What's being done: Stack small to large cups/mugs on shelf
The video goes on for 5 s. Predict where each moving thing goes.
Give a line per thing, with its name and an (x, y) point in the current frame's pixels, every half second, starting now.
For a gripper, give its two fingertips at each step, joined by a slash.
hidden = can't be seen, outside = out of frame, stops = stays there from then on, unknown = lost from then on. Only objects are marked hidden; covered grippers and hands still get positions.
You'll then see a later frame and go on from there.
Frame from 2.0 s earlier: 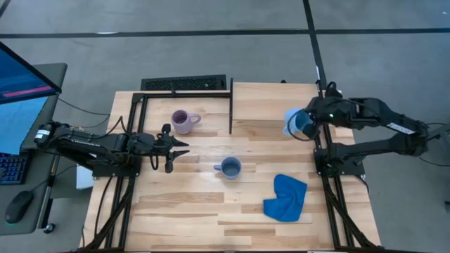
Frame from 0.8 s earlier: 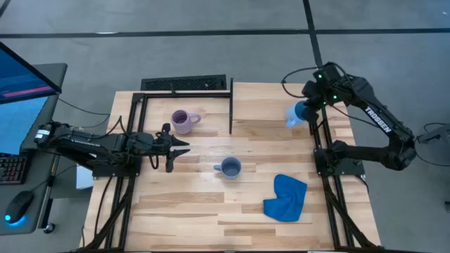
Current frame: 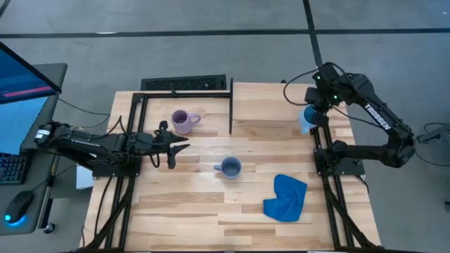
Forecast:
light blue mug: (309, 118) (305, 117) (301, 115) (300, 113) (303, 110) (302, 107) (298, 105) (295, 104) (295, 104) (295, 103) (293, 101)
robot's right gripper: (312, 108)/(312, 107) (310, 105)/(310, 105) (300, 101)/(300, 100) (297, 102)/(297, 101) (303, 98)/(303, 98) (303, 96)/(303, 95) (298, 96)/(298, 95) (295, 92)/(295, 92) stops

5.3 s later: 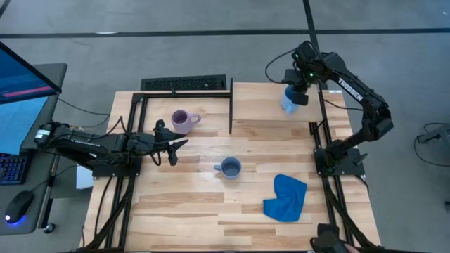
robot's right gripper: (291, 90)/(292, 87) (289, 90)/(290, 87) (288, 93)/(288, 86) (288, 94)/(288, 85) (289, 86)/(290, 76) (276, 83)/(279, 75) (256, 91)/(258, 82) (265, 116)/(267, 106) (268, 127)/(271, 118) (257, 114)/(263, 108) (261, 106)/(269, 102)

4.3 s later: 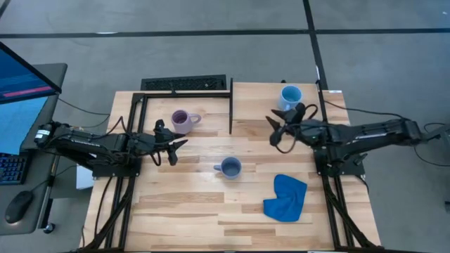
robot's right gripper: (265, 117)/(271, 110) (258, 109)/(266, 105) (264, 105)/(272, 102) (268, 105)/(277, 102) (272, 105)/(280, 103) (273, 105)/(281, 102) (260, 112)/(268, 107) (247, 141)/(250, 131) (247, 146)/(250, 138) (251, 155)/(251, 153) (248, 154)/(249, 153)

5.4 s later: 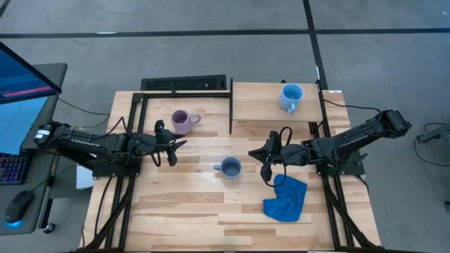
robot's right gripper: (248, 155)/(249, 153) (247, 158)/(250, 150) (245, 162)/(248, 152) (243, 161)/(247, 153) (240, 165)/(248, 158) (234, 167)/(243, 162) (237, 166)/(247, 163) (237, 165)/(247, 162) (233, 170)/(243, 167) stops

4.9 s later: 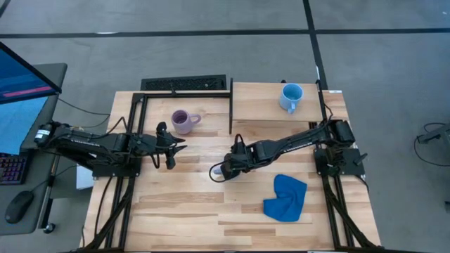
gray-blue mug: (229, 169) (229, 169) (228, 173) (232, 176) (235, 179) (239, 177) (248, 163) (257, 143) (265, 123) (268, 112) (269, 108)
robot's right gripper: (231, 170)/(240, 166) (230, 169)/(239, 165) (235, 168)/(236, 167) (235, 169)/(236, 169) (238, 170)/(238, 169) (238, 167)/(238, 166) (250, 155)/(250, 154) (264, 131)/(264, 130) (266, 110)/(266, 109) (273, 92)/(273, 91) (270, 92)/(269, 91)

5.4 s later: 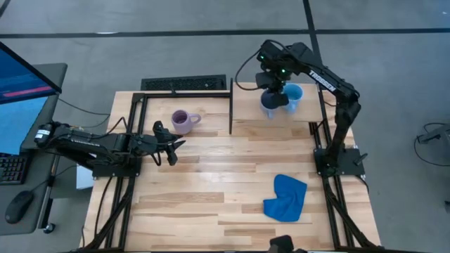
robot's right gripper: (267, 93)/(267, 92) (263, 88)/(262, 87) (263, 90)/(263, 88) (263, 90)/(263, 88) (262, 89)/(262, 87) (262, 90)/(261, 86) (261, 89)/(260, 85) (263, 86)/(263, 81) (261, 87)/(260, 83) stops

